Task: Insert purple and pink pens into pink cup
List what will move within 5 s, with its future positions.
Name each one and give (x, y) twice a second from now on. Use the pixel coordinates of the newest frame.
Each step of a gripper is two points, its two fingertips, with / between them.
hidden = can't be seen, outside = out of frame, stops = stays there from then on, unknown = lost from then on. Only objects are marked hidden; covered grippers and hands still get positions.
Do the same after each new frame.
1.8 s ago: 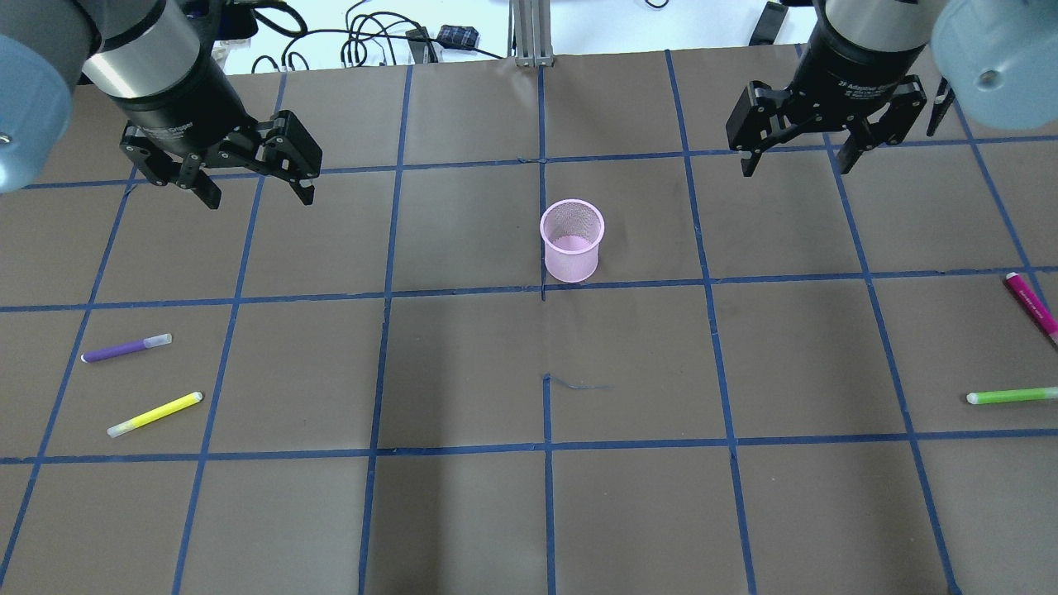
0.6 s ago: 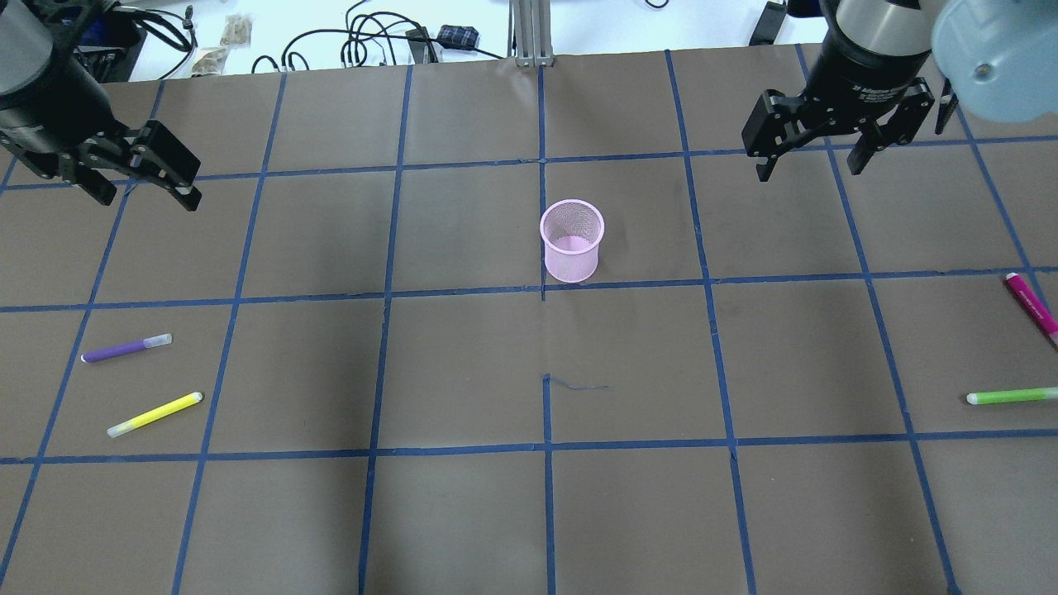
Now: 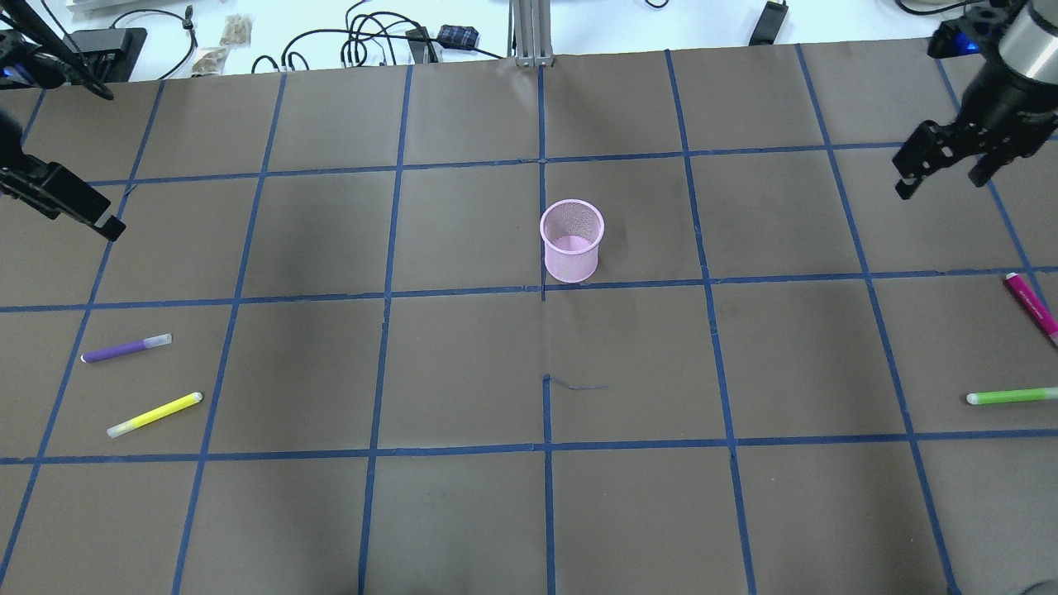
purple pen: (127, 347) (127, 347) (127, 347) (127, 347) (127, 347) (127, 347) (125, 347) (116, 337) (104, 302) (133, 265) (201, 234)
pink pen: (1037, 312) (1037, 312) (1037, 312) (1037, 312) (1038, 311) (1041, 301) (932, 222) (793, 161) (641, 150) (568, 166) (559, 194)
robot's left gripper: (69, 217)/(123, 237) (73, 240)/(97, 275) (98, 271)/(95, 321) (112, 306)/(99, 359) (116, 328)/(103, 381) (122, 334)/(109, 382) (125, 353)/(122, 364) (106, 341)/(105, 346) (92, 311)/(92, 315) (113, 273)/(115, 276) (189, 246)/(194, 247)
robot's right gripper: (903, 194)/(973, 182) (1001, 255)/(1056, 236) (1007, 288)/(1056, 265) (1002, 294)/(1046, 271) (1006, 292)/(1035, 277) (1020, 280)/(1030, 275) (956, 193)/(966, 187) (758, 129)/(768, 122) (608, 117)/(619, 109) (528, 140)/(538, 132) (530, 171)/(540, 163)

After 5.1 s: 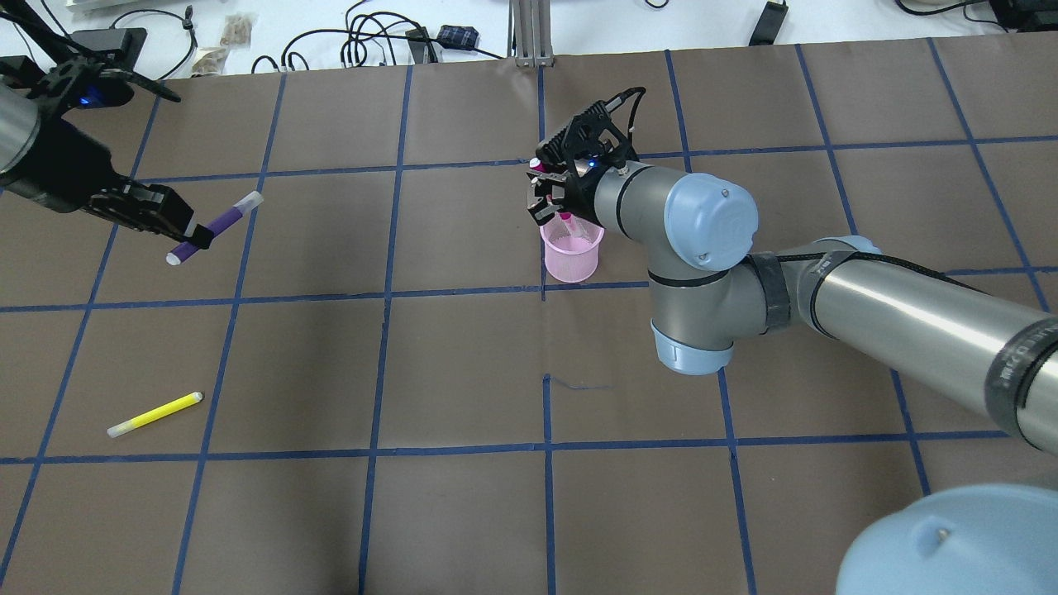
purple pen: (215, 228) (305, 220) (400, 217) (494, 207) (540, 207) (565, 211) (584, 218) (578, 230) (572, 243) stops
pink pen: (557, 200) (564, 222) (567, 230) stops
robot's left gripper: (209, 243)/(213, 243) (301, 234)/(307, 233) (414, 228)/(420, 224) (513, 218)/(517, 212) (573, 221)/(576, 215) (606, 219)/(608, 212) (601, 225)/(603, 216) (585, 244)/(599, 188) (543, 211)/(566, 147) (438, 216)/(492, 164) (305, 213)/(386, 209)
robot's right gripper: (533, 174)/(543, 166) (538, 177)/(573, 153) (606, 148)/(661, 128) (706, 150)/(772, 137) (731, 124)/(808, 120) (745, 133)/(825, 128) (743, 138)/(822, 134) (745, 139)/(824, 137) (746, 138)/(826, 136) (749, 126)/(832, 125) (750, 121)/(834, 120)

